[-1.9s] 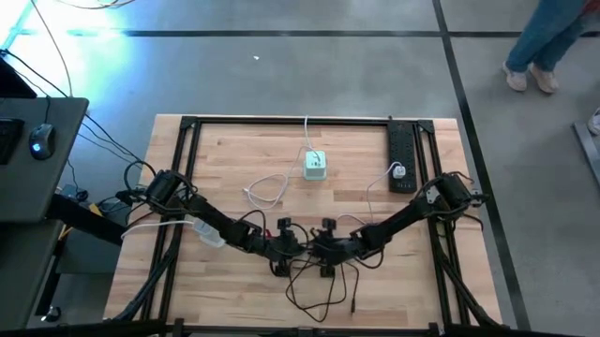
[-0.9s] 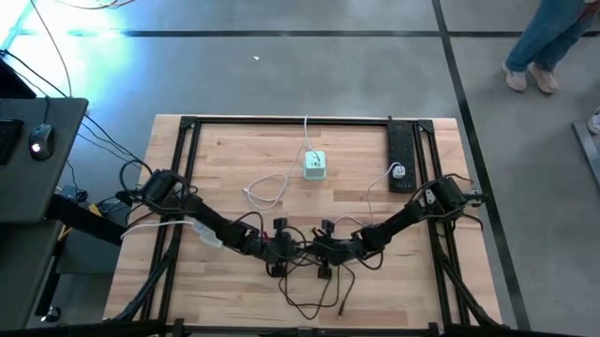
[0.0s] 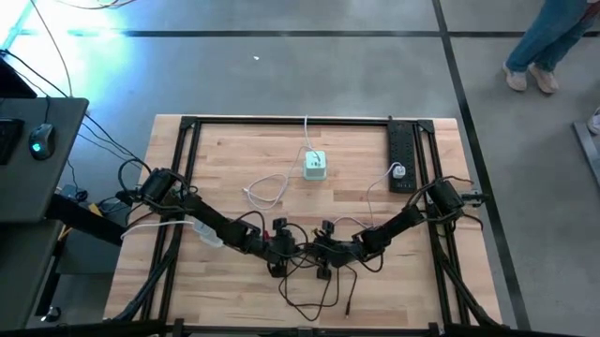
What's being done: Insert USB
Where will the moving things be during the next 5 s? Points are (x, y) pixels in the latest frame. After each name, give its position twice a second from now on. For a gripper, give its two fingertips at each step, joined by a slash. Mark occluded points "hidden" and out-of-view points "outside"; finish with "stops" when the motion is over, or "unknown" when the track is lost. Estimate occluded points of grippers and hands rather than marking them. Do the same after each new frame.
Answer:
robot's left gripper: (296, 250)/(296, 250) (298, 249)/(298, 249) (288, 236)/(289, 241) (246, 235)/(246, 236) (197, 267)/(197, 268) (193, 250)/(191, 263) (224, 242)/(222, 254) (222, 217)/(216, 235) (221, 216)/(213, 235) (215, 216)/(206, 234) (213, 218)/(203, 235)
robot's right gripper: (304, 251)/(305, 247) (303, 251)/(303, 248) (301, 244)/(301, 244) (288, 247)/(288, 247) (291, 254)/(291, 254) stops

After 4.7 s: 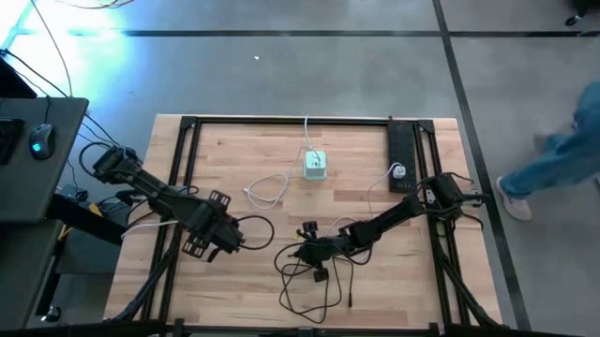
black USB cable: (312, 284) (312, 284) (312, 284) (295, 278) (288, 276) (289, 276) (289, 276) (278, 272) (265, 267) (257, 263) (256, 264)
robot's left gripper: (216, 214)/(206, 232) (212, 217)/(203, 234) (206, 215)/(201, 232) (219, 222)/(218, 240) (227, 217)/(227, 236) (224, 213)/(223, 235) (191, 239)/(193, 258) (179, 235)/(182, 247) (192, 233)/(196, 241) (194, 230)/(197, 237) (200, 236)/(203, 243)
robot's right gripper: (295, 254)/(295, 254) (295, 255)/(295, 255) (295, 255)/(295, 255) (279, 246)/(279, 246) (273, 248)/(273, 248) (273, 248)/(273, 248) (273, 248)/(273, 248) (264, 246)/(264, 246) (249, 240)/(249, 240) (247, 230)/(247, 230) (245, 233)/(245, 233)

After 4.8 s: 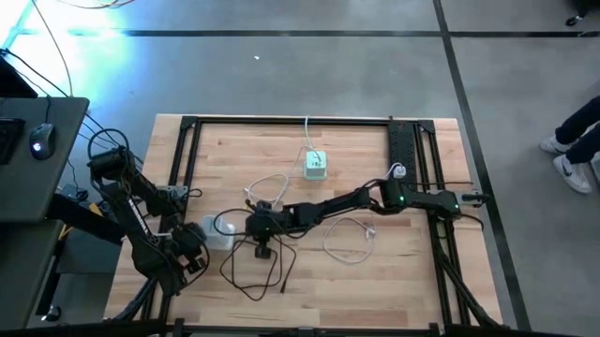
robot's left gripper: (198, 233)/(202, 240) (182, 233)/(186, 239) (185, 222)/(185, 222) (200, 222)/(200, 222) (206, 231)/(206, 231) stops

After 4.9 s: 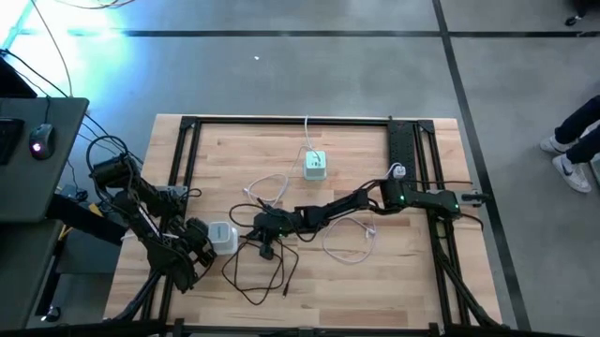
robot's left gripper: (206, 234)/(206, 234) (206, 234)/(206, 234) (206, 234)/(206, 234) (200, 235)/(201, 237) (198, 234)/(199, 236) (204, 230)/(204, 230) (192, 233)/(192, 233) (188, 237)/(189, 237) (192, 232)/(192, 232) (197, 230)/(197, 230) (204, 231)/(204, 231)

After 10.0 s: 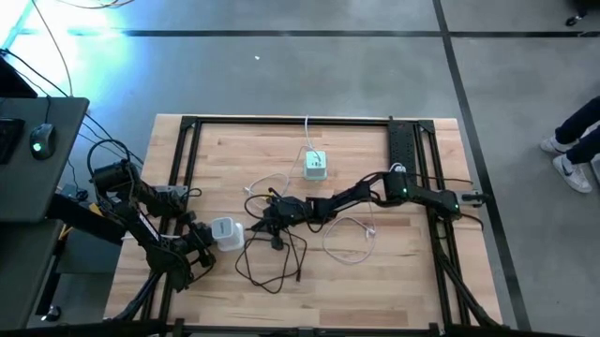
black USB cable: (271, 256) (270, 257) (270, 257) (269, 257) (267, 259) (267, 259) (267, 259) (269, 254) (273, 240) (272, 247) (272, 247)
robot's left gripper: (218, 231)/(218, 231) (218, 231)/(218, 231) (219, 230)/(219, 230) (220, 229)/(220, 229) (220, 229)/(220, 229) (223, 226)/(223, 226) (218, 227)/(218, 227) (204, 234)/(204, 235) (211, 217)/(211, 217) (215, 205)/(215, 205) (217, 194)/(217, 194)
robot's right gripper: (251, 230)/(251, 230) (252, 230)/(252, 230) (251, 231)/(251, 231) (249, 231)/(249, 231) (248, 231)/(248, 231) (248, 233)/(248, 233) (247, 232)/(247, 230) (252, 230)/(251, 217) (273, 200)/(271, 189) (305, 219)/(299, 209) (338, 193)/(333, 181)

